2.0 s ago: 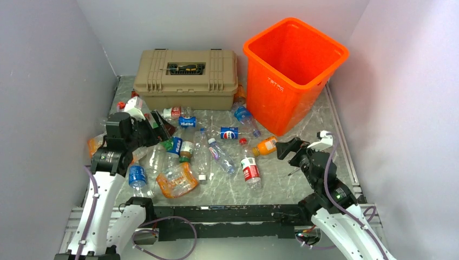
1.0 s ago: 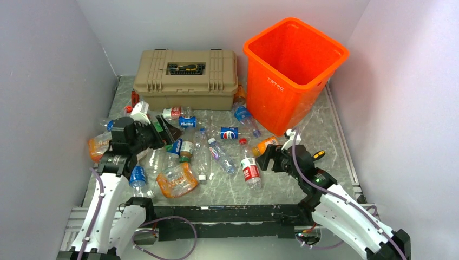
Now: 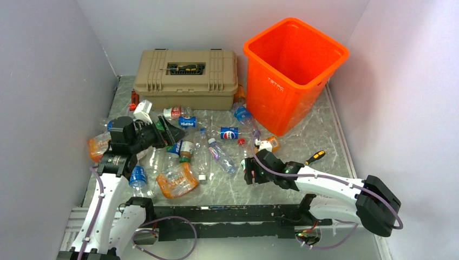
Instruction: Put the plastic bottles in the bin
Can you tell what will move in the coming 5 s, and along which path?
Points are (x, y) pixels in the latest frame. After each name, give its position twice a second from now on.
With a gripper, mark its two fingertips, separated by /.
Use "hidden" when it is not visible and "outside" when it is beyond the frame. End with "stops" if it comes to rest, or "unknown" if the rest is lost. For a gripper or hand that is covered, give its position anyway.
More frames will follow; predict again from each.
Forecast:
clear bottle with red label and red cap: (248, 164) (243, 154) (232, 144) (225, 146) (221, 148) (217, 157) (216, 168) (230, 146) (268, 92) (305, 38) (294, 48)
robot's left gripper: (174, 134)/(187, 132) (179, 134)/(191, 133) (216, 139)/(221, 148) (226, 141)/(235, 152) (226, 144)/(232, 151) (228, 156)/(229, 168) (223, 165)/(223, 178) (223, 165)/(223, 177) (208, 148)/(215, 171) (178, 131)/(195, 146) (183, 132)/(201, 146)
robot's right gripper: (245, 177)/(260, 175) (241, 170)/(251, 166) (230, 166)/(236, 159) (223, 171)/(228, 161) (224, 176)/(233, 160) (239, 159)/(248, 142) (218, 157)/(230, 144) (212, 154)/(217, 148) (224, 133)/(231, 127) (322, 19)/(336, 24) (302, 22)/(313, 26)

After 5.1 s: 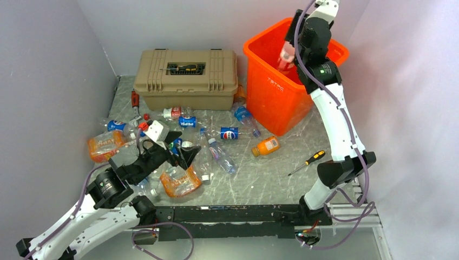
small orange juice bottle: (266, 147) (266, 147) (266, 147) (266, 147) (266, 147) (266, 147) (266, 146) (264, 145) (260, 138) (244, 139) (236, 137)
robot's left gripper: (183, 132)/(201, 146) (183, 132)/(202, 146) (185, 133)/(203, 146) (182, 133)/(201, 144) (183, 133)/(202, 145) (185, 134)/(204, 145) (186, 134)/(205, 146) (186, 134)/(205, 146) (189, 133)/(207, 146) (217, 138)/(227, 153) (221, 138)/(231, 151)
robot's right gripper: (294, 26)/(311, 31) (272, 35)/(298, 40) (228, 127)/(245, 111) (245, 155)/(263, 151) (263, 149)/(278, 157) (269, 141)/(281, 153) (265, 140)/(276, 153) (265, 137)/(270, 146) (263, 135)/(265, 139) (245, 138)/(244, 140) (237, 136)/(237, 136)

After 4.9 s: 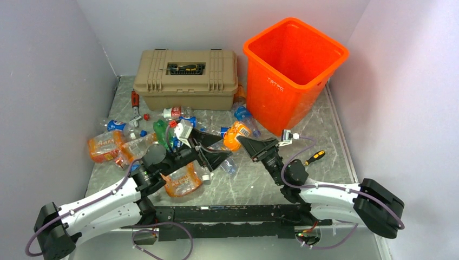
small orange juice bottle: (237, 137) (233, 138) (232, 139) (223, 132) (225, 162) (224, 165) (227, 173) (228, 174) (232, 170) (236, 162) (236, 147)
robot's left gripper: (222, 137)/(232, 151) (223, 142)/(231, 152) (226, 148)/(230, 152) (214, 140)/(219, 147) (216, 158)/(215, 168) (217, 158)/(214, 169) (218, 167)/(215, 178) (219, 168)/(216, 179) (221, 169)/(217, 180) (223, 157)/(218, 181) (215, 125)/(225, 151)
robot's right gripper: (238, 136)/(238, 136) (235, 137)/(236, 137) (234, 138)/(235, 137) (256, 133)/(261, 128) (238, 136)/(257, 133) (232, 147)/(254, 144) (224, 169)/(240, 161) (228, 187)/(233, 165) (219, 185)/(225, 167) (223, 180)/(228, 167) (226, 143)/(234, 133)

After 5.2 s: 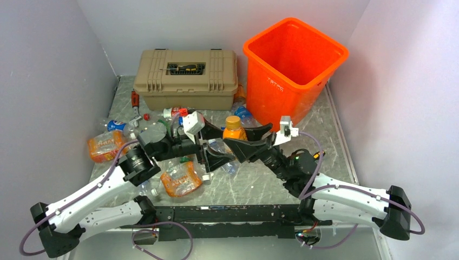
small orange juice bottle: (235, 137) (239, 138) (239, 139) (236, 142) (233, 148) (237, 144) (246, 133) (289, 64) (302, 42) hidden hidden
robot's left gripper: (228, 134)/(235, 157) (240, 142)/(241, 161) (244, 147)/(244, 161) (239, 148)/(240, 163) (237, 154)/(237, 169) (238, 156)/(238, 171) (234, 149)/(237, 171) (178, 115)/(200, 130) (175, 123)/(197, 135) stops
robot's right gripper: (225, 138)/(230, 128) (232, 138)/(234, 128) (232, 138)/(234, 129) (232, 141)/(239, 128) (225, 130)/(238, 115) (229, 137)/(237, 129) (234, 133)/(242, 127) (304, 38)/(319, 41) (294, 32)/(306, 33) (300, 40)/(311, 41) (288, 44)/(312, 47)

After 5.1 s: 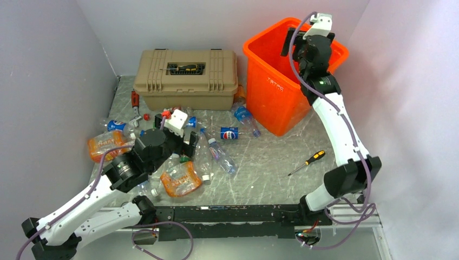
clear bluish bottle with white cap: (222, 156) (222, 156) (222, 156) (222, 156) (222, 156) (222, 155) (222, 154) (222, 145) (219, 140) (214, 145) (210, 150)
robot's left gripper: (177, 125)/(199, 136) (174, 124)/(196, 135) (165, 122)/(189, 131) (172, 126)/(194, 135) (173, 126)/(195, 135) (174, 126)/(196, 136) (175, 127)/(197, 137) (176, 126)/(198, 137) (193, 131)/(209, 148) (203, 134)/(216, 151) (215, 143)/(218, 151)
robot's right gripper: (288, 41)/(313, 44) (253, 74)/(276, 62) (238, 146)/(258, 138) (237, 161)/(256, 154) (233, 161)/(245, 155) (223, 169)/(237, 161) (222, 168)/(233, 162) (223, 162)/(233, 155) (217, 155)/(226, 147) (211, 161)/(221, 151) (206, 166)/(216, 155)

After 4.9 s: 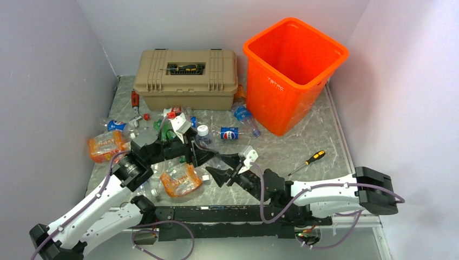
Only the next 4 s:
clear bluish bottle with white cap: (210, 150) (211, 154) (213, 164) (214, 170) (214, 170) (233, 145) (272, 94) (299, 46) (304, 51)
robot's left gripper: (213, 141)/(219, 152) (215, 146)/(218, 152) (221, 160)/(221, 167) (222, 165)/(221, 173) (221, 166)/(221, 174) (221, 158)/(221, 178) (210, 144)/(215, 169) (206, 138)/(214, 160) (200, 135)/(211, 157)
robot's right gripper: (206, 166)/(216, 155) (210, 168)/(222, 153) (219, 149)/(232, 131) (208, 152)/(219, 139) (205, 155)/(214, 145) (208, 153)/(214, 147) (272, 87)/(281, 83) (301, 14)/(313, 16) (317, 23)/(327, 27)

